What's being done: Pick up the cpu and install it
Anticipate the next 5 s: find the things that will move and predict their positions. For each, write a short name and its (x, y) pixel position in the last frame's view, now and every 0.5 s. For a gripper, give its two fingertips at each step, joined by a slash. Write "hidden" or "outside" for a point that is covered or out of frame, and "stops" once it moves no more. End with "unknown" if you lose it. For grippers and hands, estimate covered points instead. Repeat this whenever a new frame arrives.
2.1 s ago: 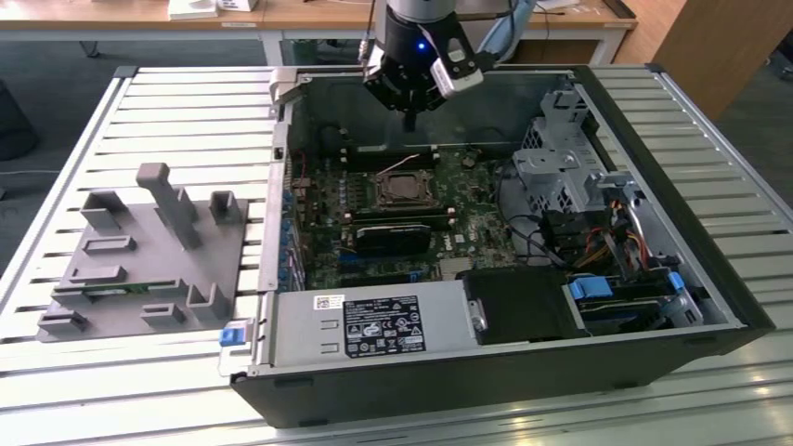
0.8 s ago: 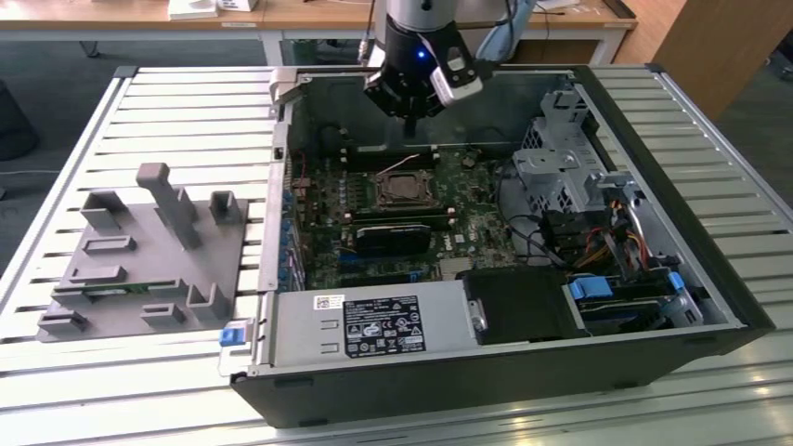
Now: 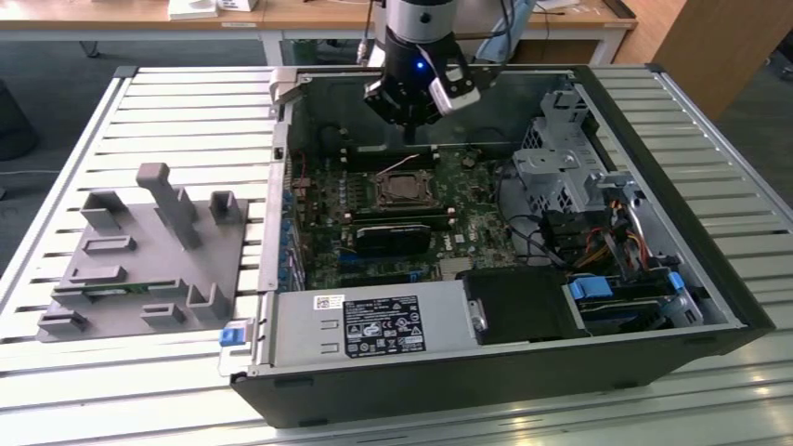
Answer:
gripper: (408, 148)/(407, 148) (408, 149)/(407, 149) (407, 151)/(406, 151) (406, 154)/(405, 154) (406, 157)/(405, 157) (406, 158)/(404, 158) (406, 159)/(404, 159) stops

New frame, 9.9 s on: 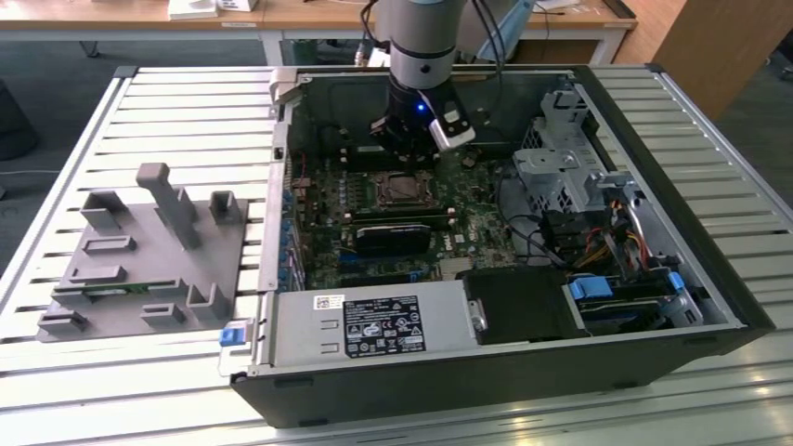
gripper: (410, 176)/(409, 176) (411, 173)/(409, 174) (411, 170)/(410, 170) (411, 171)/(410, 171) (411, 171)/(410, 171) (412, 173)/(410, 173) (412, 174)/(411, 174) (412, 174)/(411, 174) (413, 165)/(411, 165) stops

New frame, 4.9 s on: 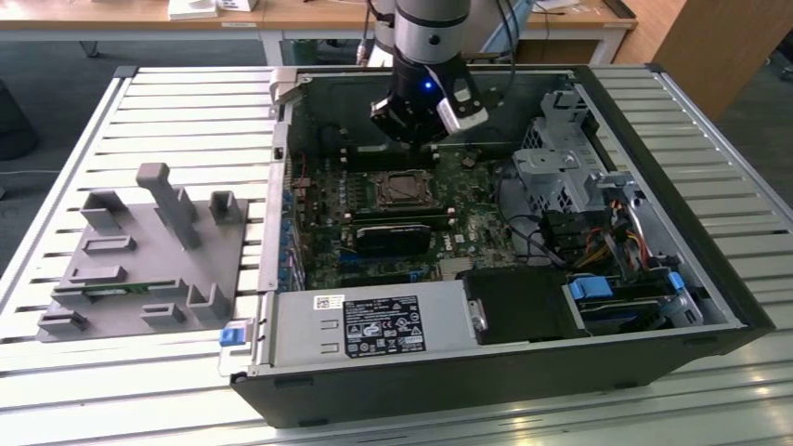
gripper: (413, 163)/(412, 163) (415, 170)/(413, 170) (416, 178)/(415, 178) (417, 185)/(416, 185) (418, 189)/(416, 189) (418, 194)/(417, 195) (417, 198)/(416, 198) (411, 199)/(409, 199) (408, 202)/(406, 202) (406, 206)/(405, 206) (404, 209)/(403, 209)

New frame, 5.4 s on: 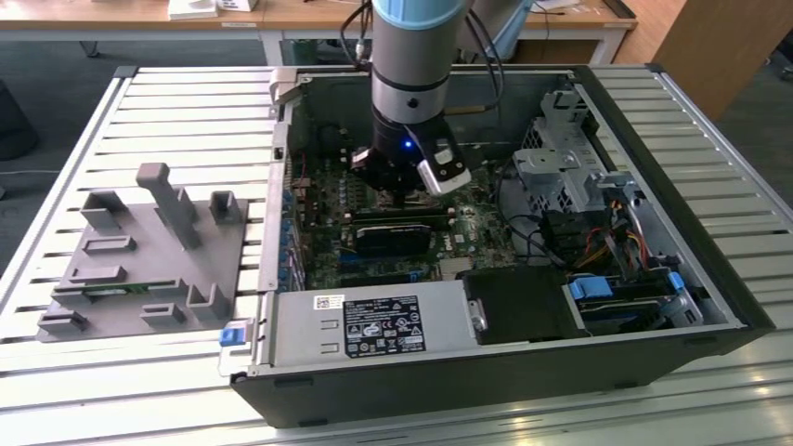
gripper: (400, 211)/(398, 211) (394, 213)/(392, 213) (392, 215)/(391, 215) (391, 213)/(389, 213) (390, 214)/(389, 214) (388, 216)/(387, 216) (384, 215)/(382, 215) (381, 214)/(379, 214) stops

